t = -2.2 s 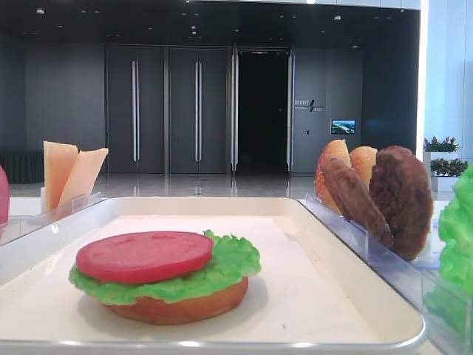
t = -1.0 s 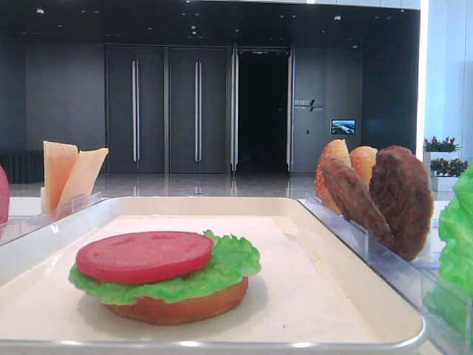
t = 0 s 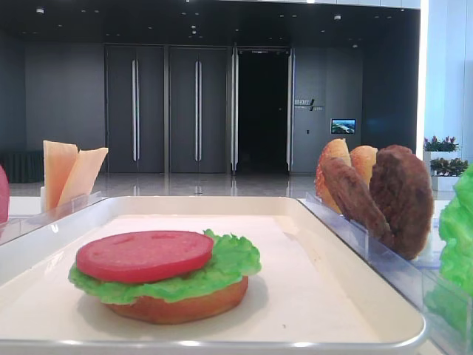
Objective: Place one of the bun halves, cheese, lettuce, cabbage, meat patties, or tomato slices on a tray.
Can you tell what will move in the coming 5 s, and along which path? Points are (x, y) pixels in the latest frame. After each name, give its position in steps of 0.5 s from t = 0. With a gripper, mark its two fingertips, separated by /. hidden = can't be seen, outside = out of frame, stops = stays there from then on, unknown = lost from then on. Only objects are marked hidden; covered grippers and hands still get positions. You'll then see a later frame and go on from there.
brown meat patty: (356, 203) (356, 203) (356, 203) (356, 203) (356, 203) (356, 203) (356, 203) (356, 203) (356, 203) (358, 199) (363, 158)
black robot gripper: outside outside (353, 6)/(400, 15) (328, 43)/(386, 50) (312, 92)/(376, 97) (297, 117)/(360, 122) (286, 133)/(350, 138) (288, 165)/(351, 167) (296, 181)/(354, 183) (324, 175)/(350, 171) (330, 129)/(358, 125)

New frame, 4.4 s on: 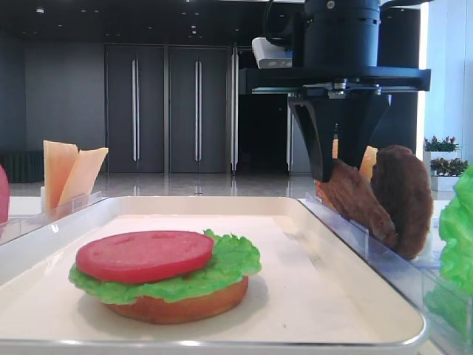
brown meat patty: (358, 203) (362, 163) (366, 123) (368, 92) (367, 74) hidden hidden hidden (9, 9) (110, 20) (126, 112)
black robot gripper: (323, 180)/(349, 176) (330, 135)/(357, 130) (336, 89)/(364, 85) (340, 54)/(369, 51) (340, 34)/(370, 31) outside outside outside outside outside (152, 41)/(171, 89)

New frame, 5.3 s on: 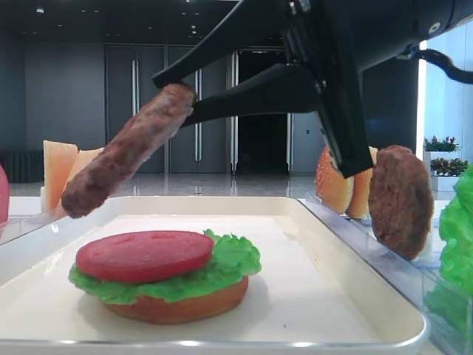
brown meat patty: (129, 150) (151, 165) (153, 167) (157, 164) (151, 185) (127, 165) (126, 184) (130, 196) (131, 198) (138, 205) (148, 216)
black robot gripper: (155, 81)/(178, 123) (173, 101)/(199, 136) (174, 103)/(200, 138) (178, 100)/(203, 135) (175, 119)/(202, 153) (153, 103)/(176, 138) (152, 122)/(175, 157) (156, 135)/(180, 166) (157, 136)/(182, 169) (161, 143)/(195, 182) (160, 142)/(211, 201)

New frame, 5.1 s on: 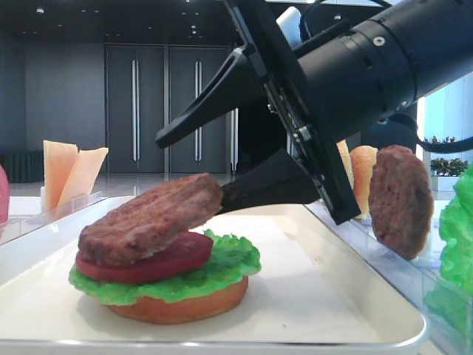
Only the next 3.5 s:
brown meat patty: (151, 220) (156, 232) (157, 240) stops
black robot gripper: (158, 141)/(215, 206) (175, 148)/(228, 209) (229, 107)/(279, 153) (383, 15)/(433, 41) outside outside outside outside

